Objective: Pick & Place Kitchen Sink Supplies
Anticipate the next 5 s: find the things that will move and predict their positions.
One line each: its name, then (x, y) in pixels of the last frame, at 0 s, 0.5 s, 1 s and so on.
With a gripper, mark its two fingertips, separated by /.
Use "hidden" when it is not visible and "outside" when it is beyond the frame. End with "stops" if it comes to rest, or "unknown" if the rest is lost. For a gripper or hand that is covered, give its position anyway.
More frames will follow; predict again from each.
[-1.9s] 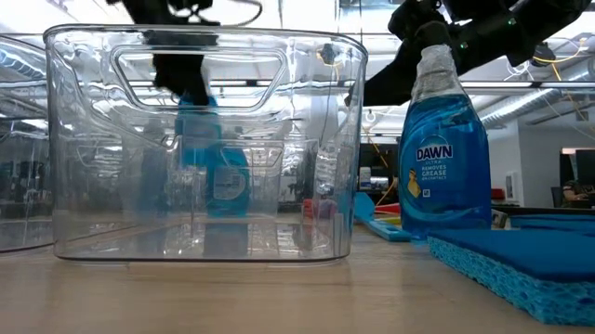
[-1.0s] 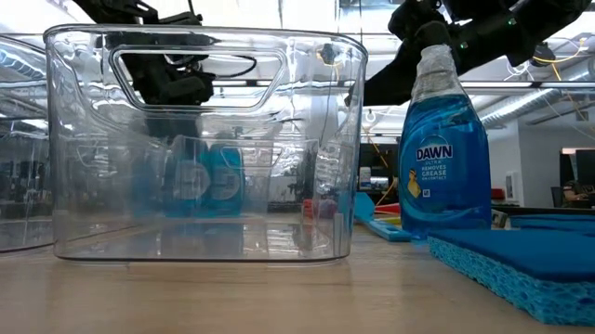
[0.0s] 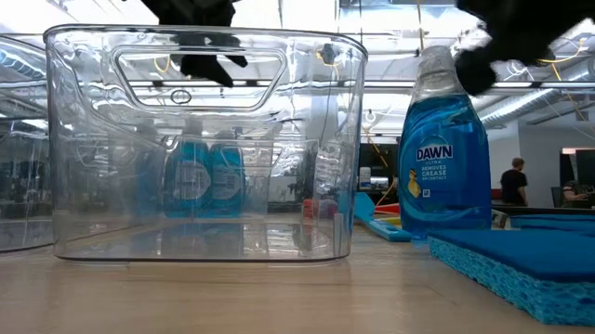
blue dish soap bottle: (443, 152) (443, 152) (440, 153) (425, 156) (409, 158) (403, 160) (399, 158) (394, 111) (355, 106) (346, 104) (339, 94)
clear plastic bin: (205, 144) (205, 144) (205, 144) (205, 144) (205, 144) (205, 144) (205, 144) (205, 144) (187, 141) (182, 140) (180, 139)
clear plastic bin: (26, 143) (26, 143) (26, 143) (26, 143) (26, 143) (26, 143) (26, 143) (26, 143) (15, 144) stops
blue dish brush: (379, 219) (379, 219) (378, 219) (369, 218) (360, 217) (357, 216) stops
robot's left gripper: (235, 85)/(245, 66) (236, 81)/(245, 62) (237, 81)/(245, 62) (237, 81)/(245, 62) (237, 81)/(245, 62) (237, 81)/(245, 62) (237, 81)/(245, 63) (253, 61)/(260, 35) (314, 32)/(311, 8) (351, 73)/(351, 57) (350, 89)/(352, 81)
robot's right gripper: (471, 60)/(445, 93) outside/(576, 40) (552, 72)/(480, 138) (478, 162)/(451, 181) (472, 202)/(452, 200) (426, 195)/(409, 200) (406, 212)/(397, 212) (380, 157)/(376, 158) (345, 153)/(344, 154) (340, 149)/(339, 149) (340, 149)/(339, 149)

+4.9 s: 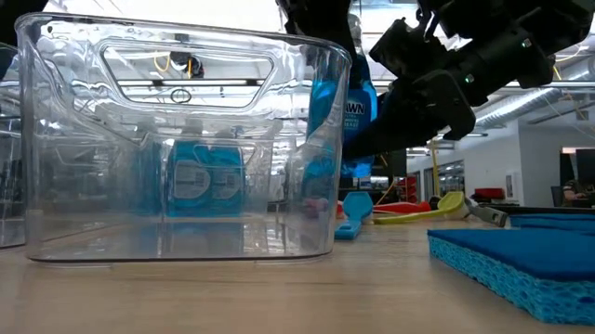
blue dish soap bottle: (345, 104) (314, 54) (271, 17) (257, 76) (243, 136) (234, 172) stops
robot's left gripper: (351, 89)/(353, 79) (326, 38)/(325, 28) (277, 9)/(280, 3) (247, 93)/(251, 90) (253, 143)/(256, 139) (250, 159)/(253, 156) (246, 159)/(254, 155) (269, 74)/(276, 54) (256, 55)/(252, 32) (248, 61)/(250, 40) (248, 62)/(250, 40)
robot's right gripper: (341, 150)/(339, 150) (330, 128)/(330, 132) (339, 118)/(338, 124) (347, 122)/(343, 127) (347, 122)/(343, 127) (346, 120)/(343, 126) (346, 121)/(343, 126) (358, 107)/(353, 114) (380, 122)/(380, 127) (378, 196)/(379, 193) (387, 224)/(387, 221)

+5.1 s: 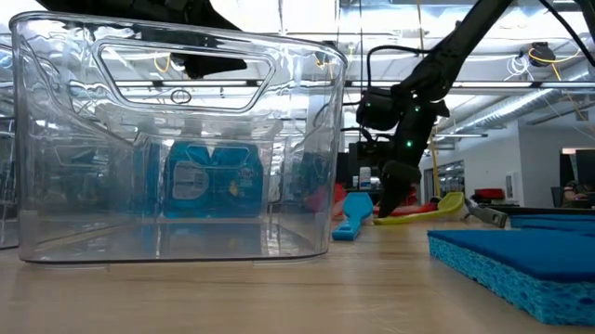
red dish brush: (370, 206) (370, 167) (367, 71) (368, 34) (371, 35) (272, 26) (109, 27) (80, 57) (86, 86) (93, 114) (98, 136)
gray dish brush: (477, 211) (527, 211) (539, 213) (544, 213) stops
robot's left gripper: (248, 62)/(250, 40) (249, 59)/(252, 32) (272, 56)/(274, 20) (352, 42)/(357, 9) (396, 36)/(404, 23) (304, 33)/(306, 30) (122, 43)/(128, 35) (3, 103)/(25, 93) outside/(38, 90) (101, 99)/(118, 89) (107, 143)/(116, 139)
robot's right gripper: (388, 222)/(388, 221) (373, 186)/(373, 186) (342, 42)/(342, 43) outside outside outside outside outside outside outside outside

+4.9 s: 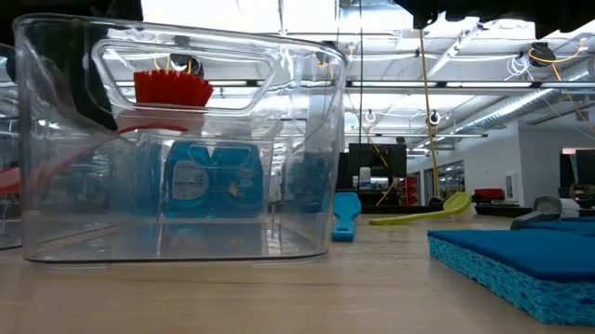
clear plastic bin: (179, 140) (206, 143) (233, 145) (238, 146) stops
clear plastic bin: (12, 146) (28, 145) (43, 144) (48, 143) stops
red dish brush: (98, 137) (101, 130) (104, 122) (78, 100) (60, 123) (53, 179) (51, 190) stops
gray dish brush: (544, 213) (544, 213) (544, 213) (544, 213) (544, 213) (544, 213) (544, 213) (544, 213) (544, 213) (543, 214) (501, 189)
robot's left gripper: (102, 137)/(112, 133) (104, 151)/(106, 150) (114, 136)/(114, 136) (86, 88)/(87, 88) (31, 112)/(33, 111) (21, 117)/(41, 107) (136, 24)/(141, 7) outside (258, 23)/(260, 12) (256, 54)/(257, 46) (258, 52)/(259, 46)
robot's right gripper: outside outside outside outside outside outside (390, 33)/(383, 41) (472, 128)/(457, 139) (550, 168)/(510, 173) (570, 231)/(532, 225) (525, 219)/(523, 219)

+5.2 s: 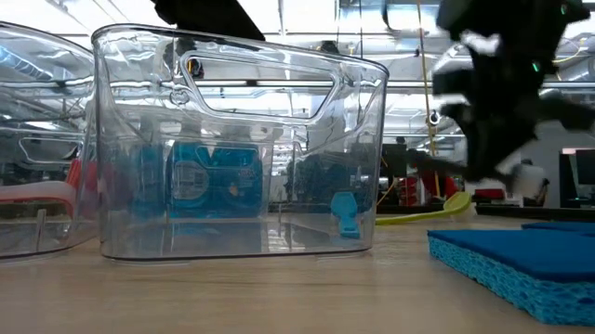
gray dish brush: (474, 172) (382, 50) (369, 42) (368, 36) (283, 24) (128, 36) (54, 79) (40, 136) (42, 197) (42, 209) (42, 209)
robot's left gripper: (260, 49)/(261, 43) outside outside outside outside outside (100, 23)/(102, 13) (97, 41)/(104, 10) (114, 55)/(127, 15) (127, 60)/(141, 26) (128, 59)/(140, 27)
robot's right gripper: (476, 181)/(476, 181) (366, 43)/(366, 43) (352, 22)/(352, 22) (352, 21)/(352, 22) (356, 26)/(351, 32) (357, 28)/(351, 36) (357, 26)/(351, 35) (361, 83)/(360, 87) (421, 192)/(416, 189) (454, 224)/(446, 219) (456, 226)/(455, 225)

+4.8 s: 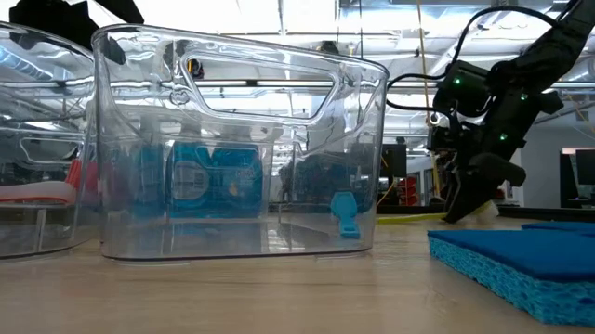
yellow-green dish brush: (437, 213) (413, 192) (390, 50) (418, 37) (417, 37) (411, 33) (261, 40) (83, 26) (29, 79) (44, 121) (45, 125)
robot's left gripper: (128, 60)/(141, 26) (134, 58)/(146, 26) (234, 23)/(246, 3) outside outside outside outside outside outside (73, 22)/outside (91, 45)/(94, 1)
robot's right gripper: (457, 227)/(454, 224) (421, 200)/(420, 199) (386, 59)/(383, 61) (406, 32)/(401, 35) (405, 30)/(401, 33) (407, 32)/(400, 37) (416, 32)/(394, 50) (415, 30)/(393, 48) (412, 30)/(391, 48) (390, 137)/(384, 146) (346, 194)/(353, 202)

